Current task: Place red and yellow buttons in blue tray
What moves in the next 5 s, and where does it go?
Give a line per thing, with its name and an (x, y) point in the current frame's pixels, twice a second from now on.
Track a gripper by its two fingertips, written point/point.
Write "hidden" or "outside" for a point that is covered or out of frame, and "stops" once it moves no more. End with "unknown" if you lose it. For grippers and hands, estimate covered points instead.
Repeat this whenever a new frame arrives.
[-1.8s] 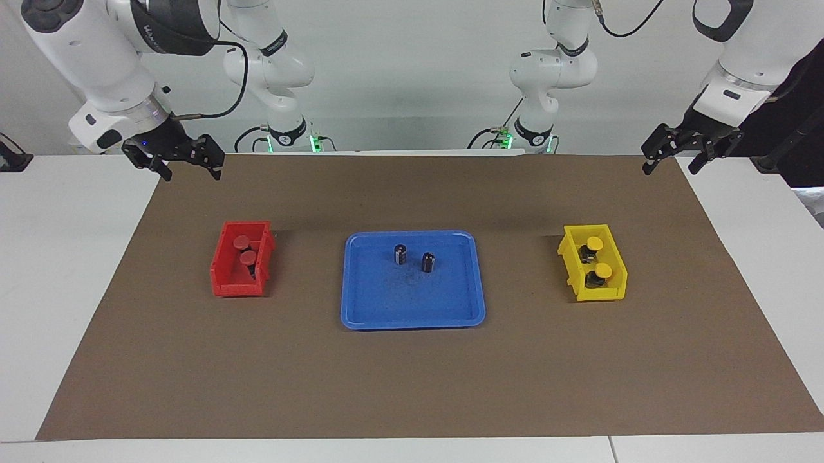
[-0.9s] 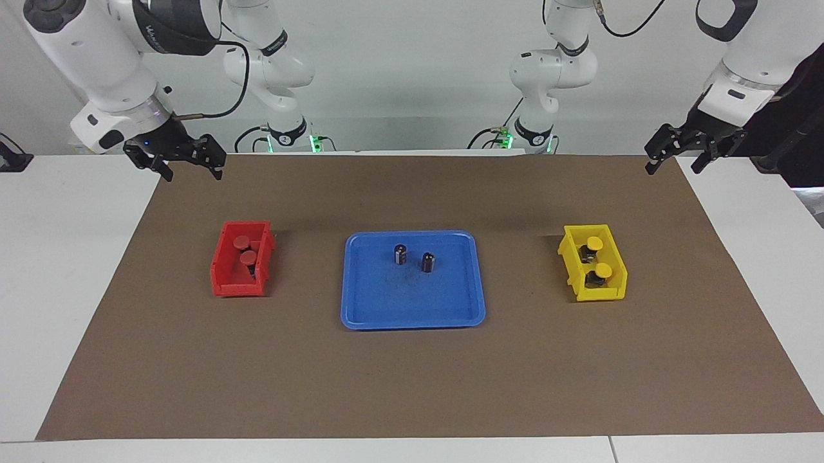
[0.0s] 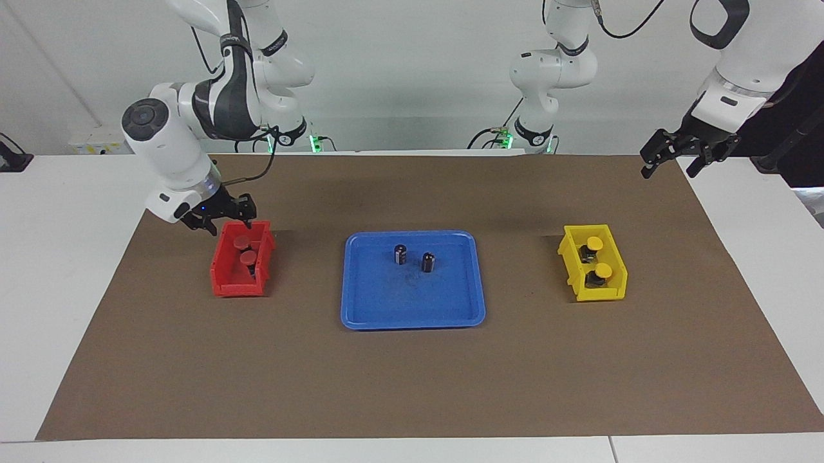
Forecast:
red push button: (242, 247) (242, 247) (242, 247) (242, 247) (241, 244) (245, 239) (287, 241) (370, 267) (402, 294) stops
yellow push button: (591, 250) (591, 250) (591, 250) (591, 250) (591, 250) (594, 249) (609, 240) (610, 230) (586, 238) (576, 245) (554, 254)
robot's left gripper: (649, 175)/(690, 173) (626, 203)/(665, 202) (598, 237)/(632, 236) (583, 250)/(608, 249) (580, 246)/(603, 245) (585, 248)/(600, 247) (606, 232)/(622, 231) (597, 227)/(613, 225) (581, 234)/(597, 232) (569, 240)/(585, 238) (565, 244)/(581, 241)
robot's right gripper: (216, 233)/(248, 227) (227, 241)/(254, 235) (232, 244)/(257, 238) (234, 245)/(257, 238) (234, 244)/(250, 239) (224, 232)/(241, 226) (280, 233)/(298, 231) (378, 267)/(396, 268) (398, 289)/(415, 289) (396, 291)/(412, 292) (381, 293)/(417, 293)

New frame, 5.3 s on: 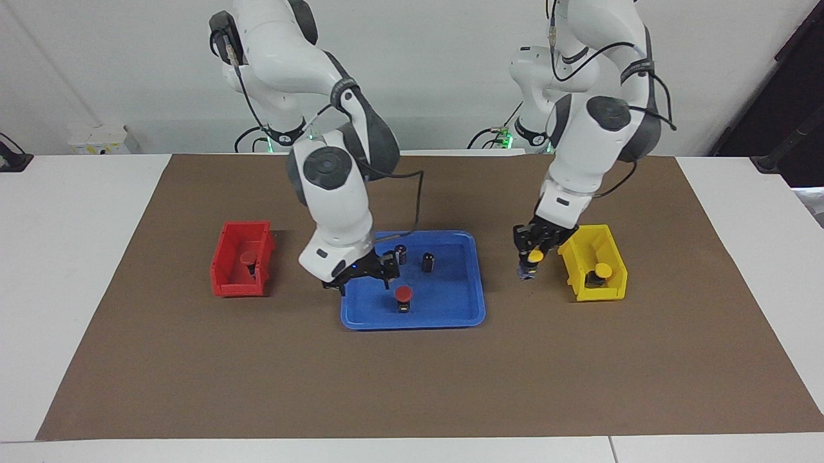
red push button: (250, 262) (250, 262) (250, 262) (250, 262) (250, 262) (250, 262) (250, 262) (250, 262) (249, 261) (245, 255) (239, 246)
yellow push button: (530, 264) (448, 275) (431, 291) stops
robot's left gripper: (522, 261)/(538, 258) (439, 274)/(455, 271) (423, 290)/(438, 287) (416, 289)/(443, 285) (429, 291)/(462, 284) (520, 267)/(553, 259) (585, 276)/(615, 271) (590, 273)/(618, 269) (591, 274)/(618, 269) (595, 274)/(621, 270) (596, 276)/(614, 273)
robot's right gripper: (342, 293)/(382, 286) (250, 272)/(289, 252) (226, 275)/(256, 249) (225, 267)/(246, 237) (235, 266)/(253, 239) (239, 270)/(256, 243) (240, 271)/(256, 244) (242, 269)/(255, 247) (246, 266)/(254, 252) (239, 261)/(247, 247) (227, 250)/(238, 236)

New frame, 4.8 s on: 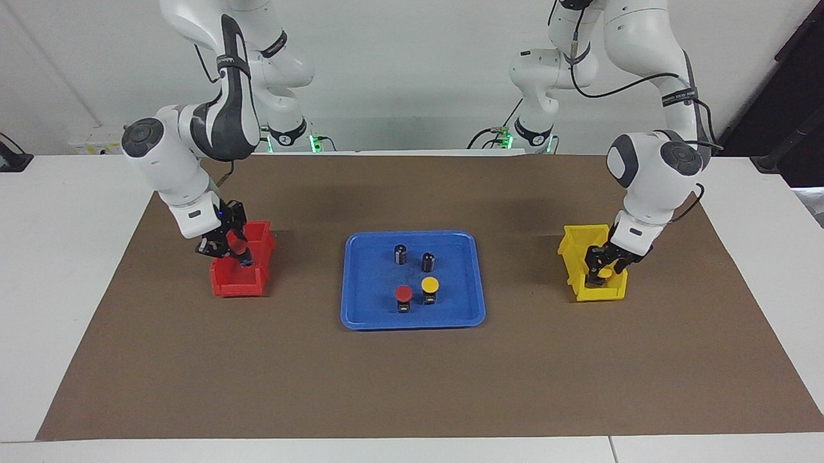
red push button: (241, 251) (238, 241) (306, 266) (362, 287) (364, 295) stops
yellow push button: (599, 275) (599, 275) (598, 263) (579, 255) (488, 266) (463, 290) stops
robot's left gripper: (594, 276)/(618, 272) (597, 276)/(612, 274) (620, 254)/(636, 251) (584, 252)/(601, 249) (479, 265)/(496, 262) (456, 293)/(471, 289) (455, 296)/(475, 291) (458, 282)/(493, 273) (546, 228)/(586, 224) (610, 217)/(650, 212) (624, 204)/(664, 201)
robot's right gripper: (234, 256)/(243, 243) (227, 244)/(241, 230) (324, 262)/(338, 250) (356, 290)/(368, 278) (357, 299)/(369, 287) (351, 303)/(374, 279) (322, 283)/(352, 257) (244, 248)/(284, 225) (193, 194)/(239, 183) (157, 190)/(203, 187) (154, 174)/(200, 175)

